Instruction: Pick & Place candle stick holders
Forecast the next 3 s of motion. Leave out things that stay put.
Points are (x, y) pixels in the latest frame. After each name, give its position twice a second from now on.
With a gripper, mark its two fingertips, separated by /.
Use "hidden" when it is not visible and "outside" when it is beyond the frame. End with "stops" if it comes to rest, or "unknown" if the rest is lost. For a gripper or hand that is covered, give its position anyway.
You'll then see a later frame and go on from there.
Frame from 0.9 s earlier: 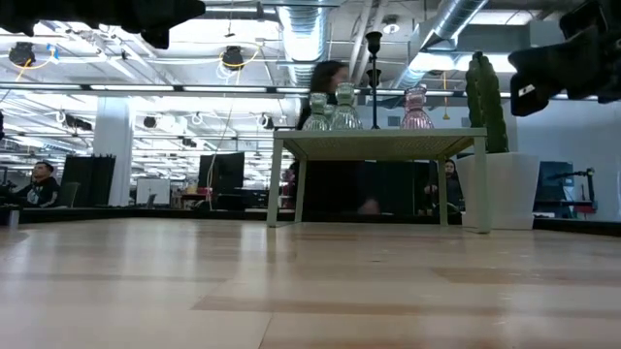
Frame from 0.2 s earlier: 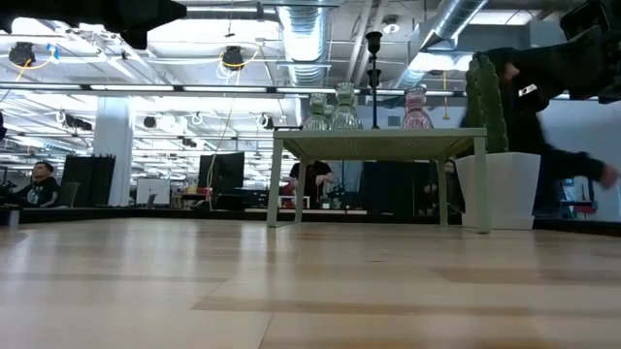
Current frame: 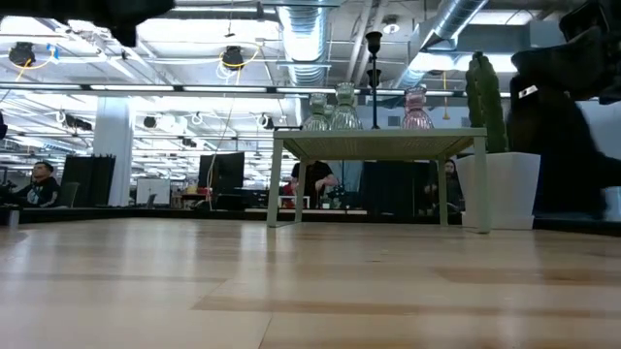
robot's left gripper: (181, 13)/(181, 13) (164, 15)/(164, 15) (167, 68)/(167, 68) (158, 95)/(157, 95) (158, 104)/(158, 103) (157, 125)/(157, 125) (154, 148)/(153, 148)

